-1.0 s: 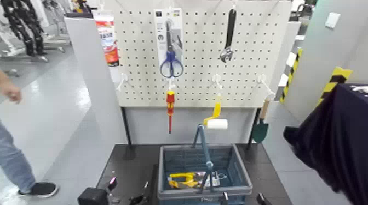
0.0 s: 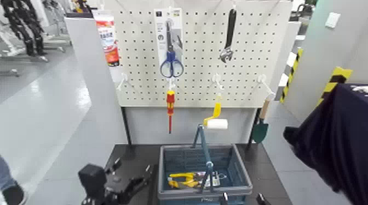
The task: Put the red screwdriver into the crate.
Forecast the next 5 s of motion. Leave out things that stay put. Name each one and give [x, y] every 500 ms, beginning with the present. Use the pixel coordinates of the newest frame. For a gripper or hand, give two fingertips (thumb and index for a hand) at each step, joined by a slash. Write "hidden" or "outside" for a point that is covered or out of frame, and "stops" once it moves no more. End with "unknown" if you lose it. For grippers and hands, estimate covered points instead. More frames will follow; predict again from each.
robot's left gripper: [121, 163]/[150, 170] [126, 143]/[153, 151] [134, 129]/[159, 139] [140, 118]/[164, 128] [147, 111]/[169, 122] [153, 105]/[174, 117] [160, 98]/[179, 110] [165, 97]/[181, 106] [172, 99]/[177, 101] [173, 99]/[177, 102] [177, 98]/[181, 100]

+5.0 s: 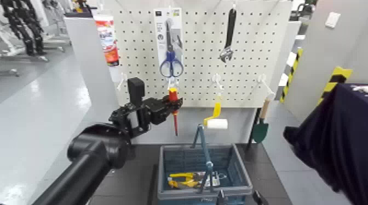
red screwdriver: [174, 111] [176, 111] [174, 114] [176, 129] [184, 150] [185, 162] [182, 170] [177, 174] [178, 179] stops
human hand on the right: outside outside outside outside outside outside [31, 106]/[35, 110] [43, 109]/[48, 112] [51, 105]/[58, 108] [53, 106]/[59, 108] [59, 105]/[64, 107]
robot's left gripper: [177, 98]/[181, 100] [178, 97]/[182, 99] [177, 99]/[181, 101] [175, 113]/[180, 115] [186, 135]/[190, 136] [187, 146]/[191, 146] [180, 147]/[192, 148] [164, 141]/[184, 142] [150, 133]/[175, 137] [135, 140]/[164, 144] [122, 162]/[153, 165]

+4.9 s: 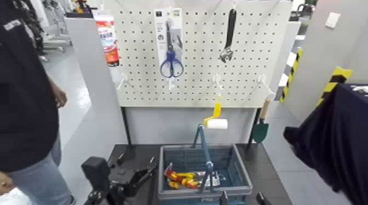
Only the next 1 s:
robot's left gripper: [125, 158]/[155, 161] [116, 172]/[149, 176] [107, 182]/[143, 185]

